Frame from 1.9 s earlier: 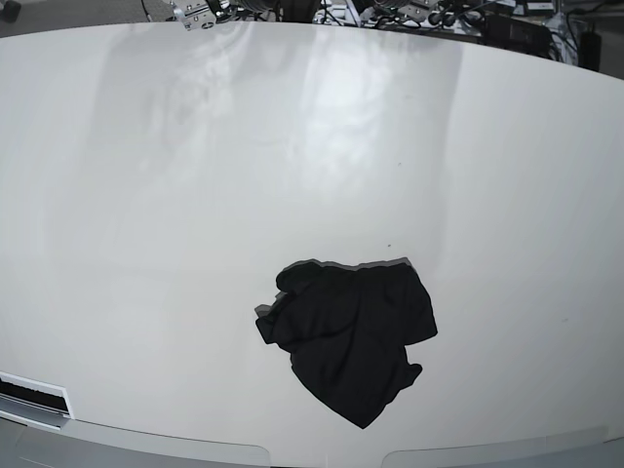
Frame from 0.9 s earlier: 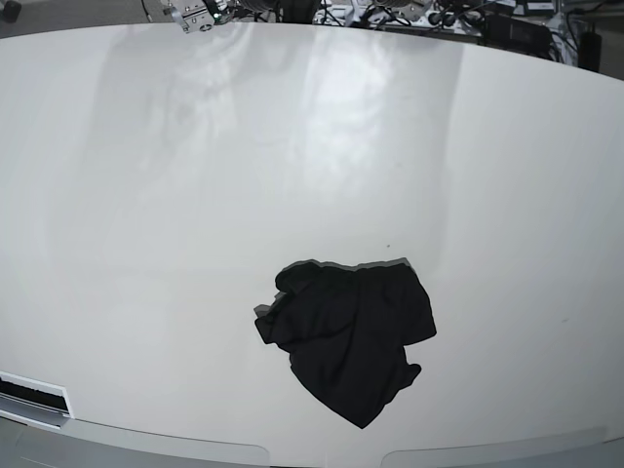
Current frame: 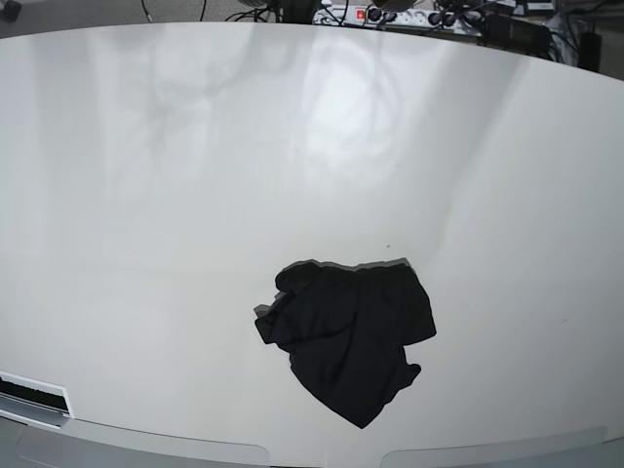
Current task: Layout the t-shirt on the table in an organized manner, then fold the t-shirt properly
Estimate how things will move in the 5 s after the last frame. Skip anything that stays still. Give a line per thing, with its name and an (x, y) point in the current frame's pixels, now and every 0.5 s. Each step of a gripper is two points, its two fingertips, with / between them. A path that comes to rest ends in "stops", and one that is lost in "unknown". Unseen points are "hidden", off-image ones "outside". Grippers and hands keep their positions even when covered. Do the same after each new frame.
black t-shirt: (351, 331) (351, 331) (351, 331) (351, 331) (351, 331) (351, 331) (352, 330) (349, 323) (312, 325) (288, 263) (284, 248)
robot's left gripper: outside (472, 67)/(472, 67) (485, 147)/(484, 147) (485, 191)/(485, 191) (497, 257)/(497, 257) (495, 256)/(495, 256) (476, 252)/(475, 252) (476, 251)/(475, 251) (478, 248)/(477, 248) (477, 246)/(477, 246) (472, 248)/(472, 248)
robot's right gripper: outside (143, 17)/(141, 18) (180, 133)/(178, 135) (244, 220)/(242, 221) (281, 274)/(255, 286) (300, 288)/(274, 297) (326, 260)/(305, 272) (331, 275)/(329, 276) (310, 344)/(308, 346) (348, 318)/(347, 320) (221, 352)/(219, 353)

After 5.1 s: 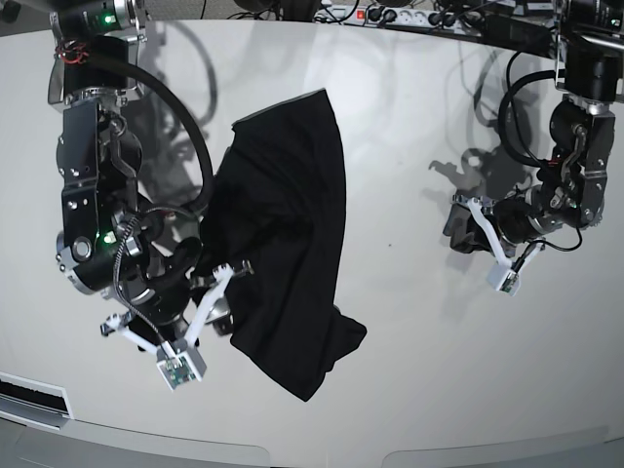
black t-shirt: (284, 248) (283, 247) (282, 246) (282, 246) (284, 253) (287, 260) (290, 267) (298, 262) stops
robot's left gripper: (471, 248)/(470, 248) (471, 246)/(471, 246) (471, 246)/(471, 246) (440, 249)/(440, 249) (341, 252)/(315, 238) (291, 231)/(278, 224) (318, 269)/(316, 268) (324, 257)/(322, 256) (324, 252)/(322, 251) (329, 269)/(327, 268) (329, 266)/(327, 265)
robot's right gripper: (234, 334)/(211, 345) (279, 222)/(248, 245) (251, 214)/(220, 228) (243, 254)/(242, 255) (243, 249)/(241, 250) (235, 246)/(233, 247) (200, 250)/(198, 251) (260, 243)/(228, 258) (258, 243)/(257, 244) (237, 252)/(233, 254) (263, 263)/(256, 265)

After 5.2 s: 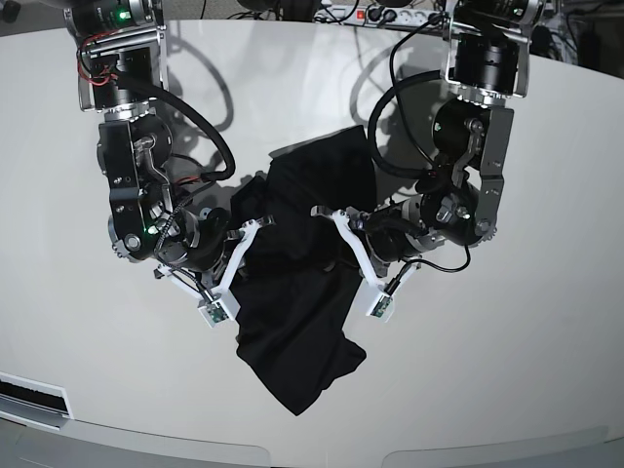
black t-shirt: (302, 266) (292, 264) (281, 262) (272, 260) (265, 260) (263, 260) (263, 260) (261, 260) (261, 253) (231, 281) (202, 275)
robot's left gripper: (333, 267)/(331, 267) (384, 305)/(382, 304) (494, 309)/(492, 309) (458, 292)/(458, 292) (460, 260)/(459, 260) (461, 251)/(461, 251) (463, 253)/(463, 253) (463, 253)/(463, 253) (463, 253)/(463, 253) (460, 226)/(460, 226) (458, 224)/(458, 224)
robot's right gripper: (259, 270)/(256, 272) (156, 279)/(153, 280) (118, 275)/(114, 275) (118, 267)/(114, 268) (147, 289)/(121, 303) (325, 174)/(299, 218) (313, 188)/(292, 224) (308, 214)/(307, 216) (384, 269)/(381, 273) (224, 376)/(220, 377) (65, 285)/(63, 285)

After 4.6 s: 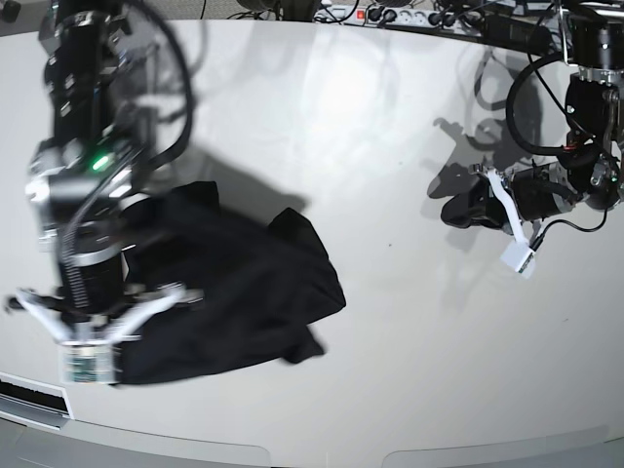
black t-shirt: (222, 289) (197, 271) (187, 264) (187, 264) (190, 264) (210, 265) (242, 268) (256, 271) (272, 279) (283, 305) (270, 290)
robot's left gripper: (459, 222)/(459, 222) (458, 224)/(458, 224) (392, 251)/(374, 238) (294, 301)/(269, 284) (295, 273)/(283, 268) (339, 287)/(338, 287) (364, 287)/(363, 286) (363, 269)/(363, 269) (374, 268)/(374, 268) (445, 349)/(444, 348) (499, 374)/(498, 374)
robot's right gripper: (139, 385)/(135, 385) (52, 274)/(50, 273) (90, 299)/(66, 293) (118, 286)/(97, 286) (121, 264)/(100, 265) (168, 250)/(150, 255) (272, 185)/(252, 203) (271, 204)/(237, 231) (227, 211)/(224, 213) (141, 308)/(138, 310) (110, 317)/(106, 318)

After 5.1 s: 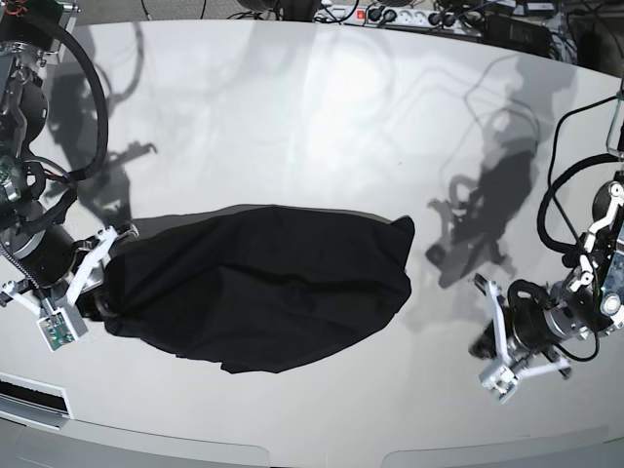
black t-shirt: (266, 285) (254, 276) (251, 277) (244, 281) (262, 279) (280, 277) (288, 271) (288, 264) (288, 256) stops
robot's left gripper: (491, 363)/(491, 363) (464, 260)/(438, 239) (408, 265)/(388, 252) (406, 309)/(403, 307) (402, 313)/(399, 311) (422, 297)/(420, 294) (471, 272)/(470, 268) (461, 260)/(460, 258) (445, 252)/(443, 249) stops
robot's right gripper: (117, 313)/(110, 317) (124, 296)/(86, 309) (140, 276)/(103, 289) (213, 184)/(186, 214) (211, 189)/(186, 216) (190, 208)/(188, 211) (210, 152)/(208, 157) (204, 232)/(185, 258) (228, 238)/(211, 261) (287, 205)/(246, 231) (295, 198)/(257, 213)

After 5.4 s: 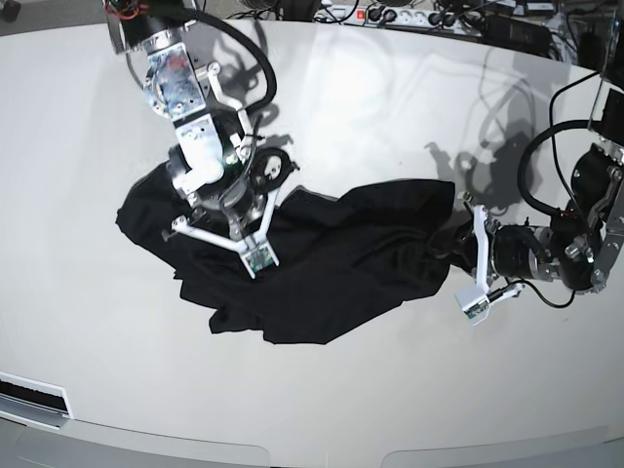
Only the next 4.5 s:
black t-shirt: (285, 254) (286, 256) (263, 254) (248, 252) (248, 252) (248, 252) (252, 257) (264, 271) (275, 264) (284, 245)
robot's left gripper: (445, 255)/(443, 252) (448, 274)/(442, 266) (456, 281)/(435, 255) (432, 204)/(418, 181) (396, 203)/(374, 185) (394, 196)/(368, 179) (381, 185)/(380, 185) (489, 298)/(487, 296) (524, 320)/(522, 318) (515, 269)/(514, 267)
robot's right gripper: (252, 227)/(248, 229) (195, 249)/(191, 251) (79, 272)/(75, 272) (85, 271)/(80, 272) (85, 273)/(81, 273) (89, 272)/(85, 273) (93, 277)/(89, 277) (85, 274)/(80, 276) (150, 214)/(147, 217) (160, 154)/(157, 159)

